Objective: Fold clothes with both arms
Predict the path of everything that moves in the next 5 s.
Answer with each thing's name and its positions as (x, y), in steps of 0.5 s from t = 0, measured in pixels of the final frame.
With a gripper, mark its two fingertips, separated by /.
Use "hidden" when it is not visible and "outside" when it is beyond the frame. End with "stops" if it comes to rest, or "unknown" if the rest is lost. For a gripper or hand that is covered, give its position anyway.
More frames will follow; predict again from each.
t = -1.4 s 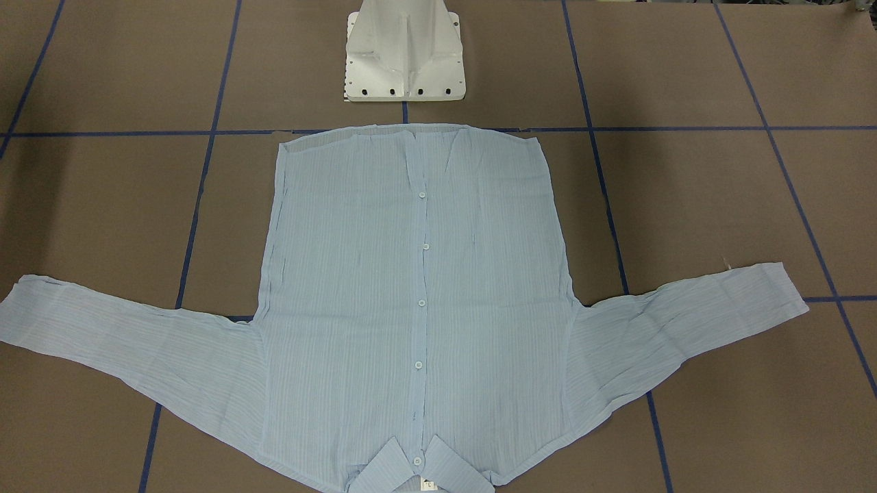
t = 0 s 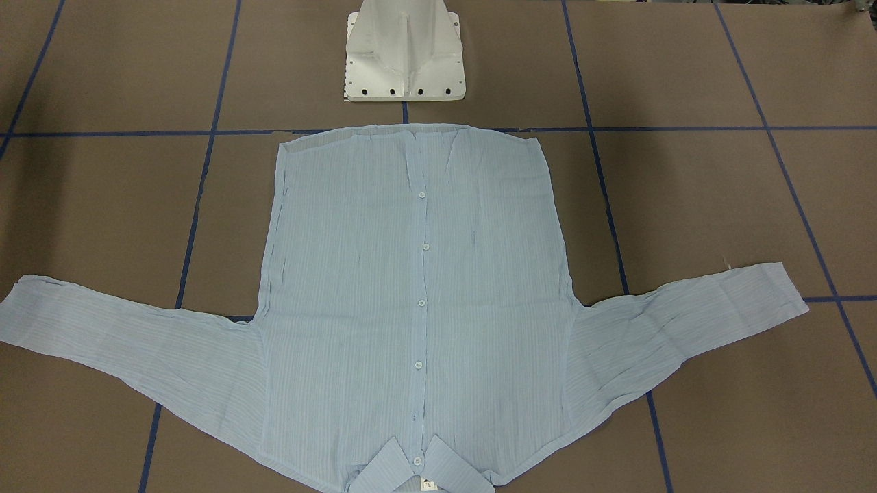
robot's right gripper: outside outside outside outside outside outside (12, 310)/outside (11, 313)/outside (10, 320)/outside stops

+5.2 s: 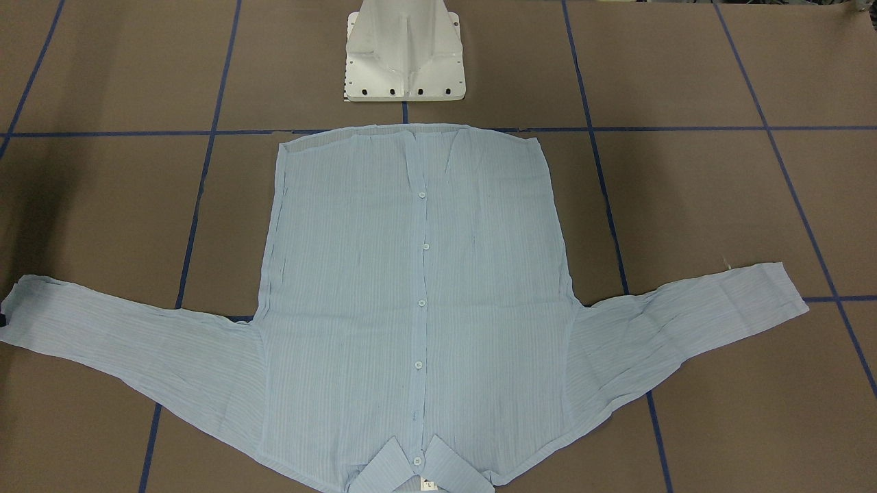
light blue button-up shirt: (408, 319) (408, 319) (408, 319) (413, 319) (419, 318) (427, 317) (436, 316) (441, 314) (445, 313) stops
robot's right gripper: (4, 322)/outside outside outside (14, 306)/(14, 306) (124, 279)/(123, 279) (244, 275)/(244, 275) (349, 301)/(349, 301) (438, 343)/(438, 343) (489, 335)/(489, 335) (513, 310)/(513, 310) (502, 346)/(502, 346)

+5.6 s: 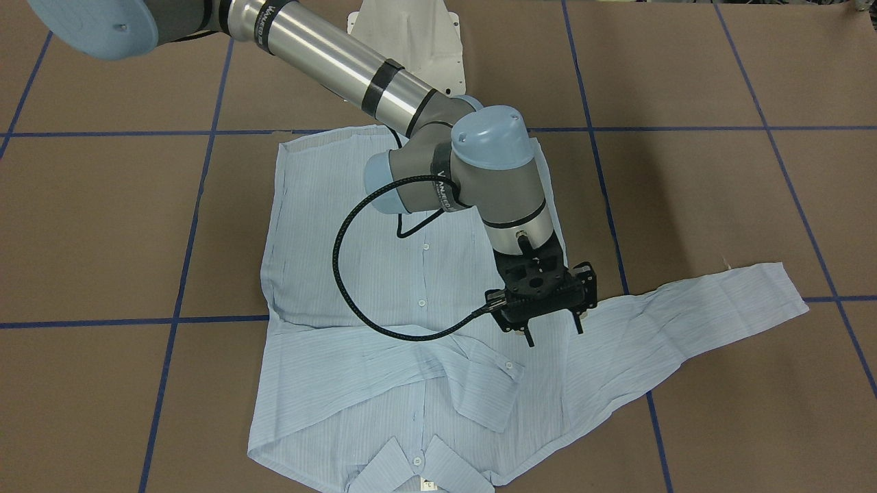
robot's left gripper: outside outside outside (833, 266)/(798, 274) (805, 259)/(776, 268) (800, 259)/(773, 268) (797, 259)/(771, 267) (793, 260)/(769, 268) (790, 262)/(770, 269) stops
robot's right gripper: (572, 333)/(531, 344) (591, 312)/(530, 326) (519, 287)/(458, 296) (379, 261)/(314, 270) (247, 233)/(178, 248) (228, 221)/(158, 237) stops

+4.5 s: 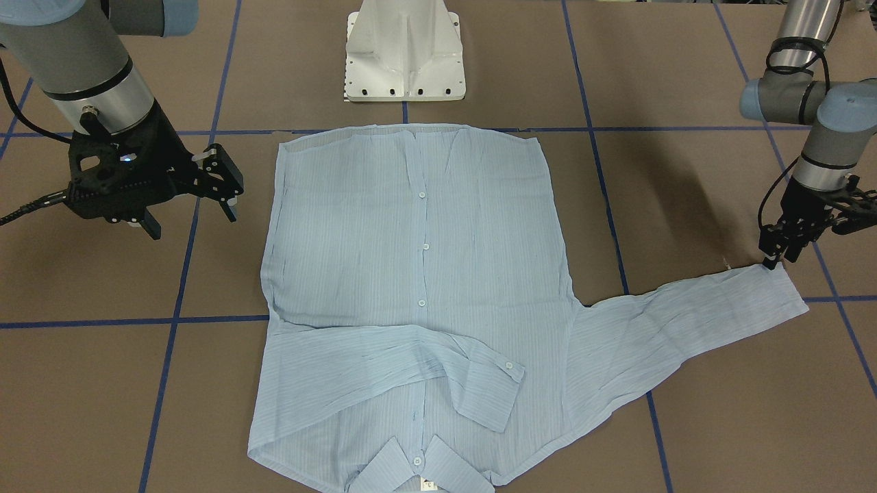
light blue button-up shirt: (448, 312) (448, 312) (447, 312) (446, 312) (444, 312) (434, 311) (421, 310) (417, 309) stops
robot's left gripper: (788, 262)/(767, 268) (784, 262)/(765, 268) (775, 265)/(772, 266) (767, 264)/(767, 264) (739, 265)/(739, 265) (664, 301)/(664, 301) (459, 277)/(459, 277) (339, 238)/(338, 238) (341, 245)/(341, 245) (316, 237)/(304, 241) (362, 237)/(320, 241)
robot's right gripper: (232, 218)/(163, 235) (231, 218)/(162, 234) (230, 216)/(160, 232) (224, 213)/(155, 229) (196, 210)/(128, 223) (137, 199)/(70, 209) (73, 193)/(3, 202) (61, 198)/outside (59, 204)/outside (61, 207)/outside (76, 205)/(9, 214)

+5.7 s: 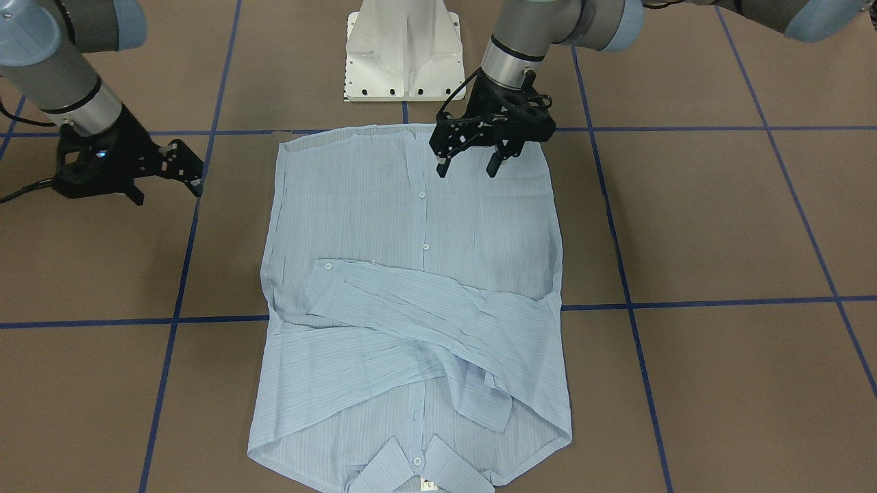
robot's left gripper: (486, 177)/(440, 176) (523, 152)/(480, 153) (530, 140)/(487, 140) (526, 135)/(482, 135) stops
robot's right gripper: (197, 194)/(144, 202) (274, 160)/(227, 164) (298, 146)/(255, 149) (294, 150)/(263, 151) (294, 149)/(269, 150) (292, 149)/(273, 150) (290, 152)/(272, 152) (298, 156)/(280, 156) (297, 155)/(279, 155) (291, 157)/(273, 156) (287, 157)/(278, 157)

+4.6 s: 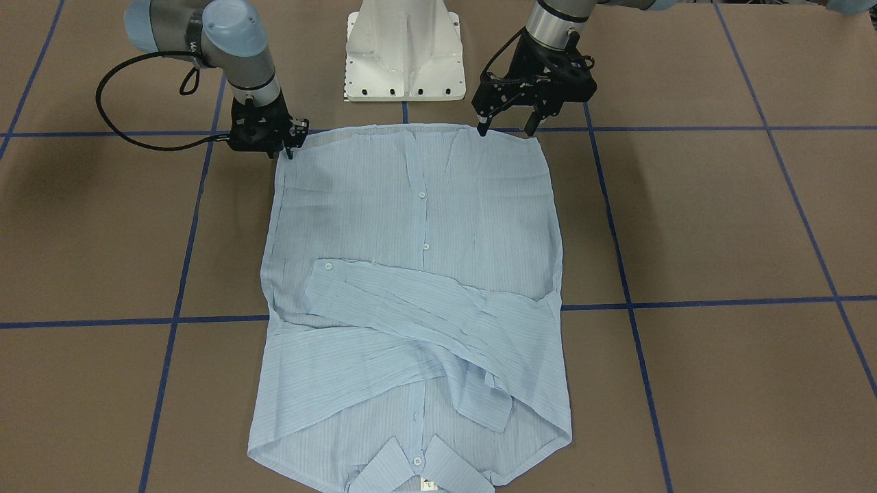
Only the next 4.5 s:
robot's left gripper: (525, 135)/(482, 135) (526, 136)/(482, 135) (524, 135)/(481, 135) (523, 125)/(483, 127) (536, 137)/(500, 142) (548, 143)/(515, 149) (549, 149)/(522, 155) stops

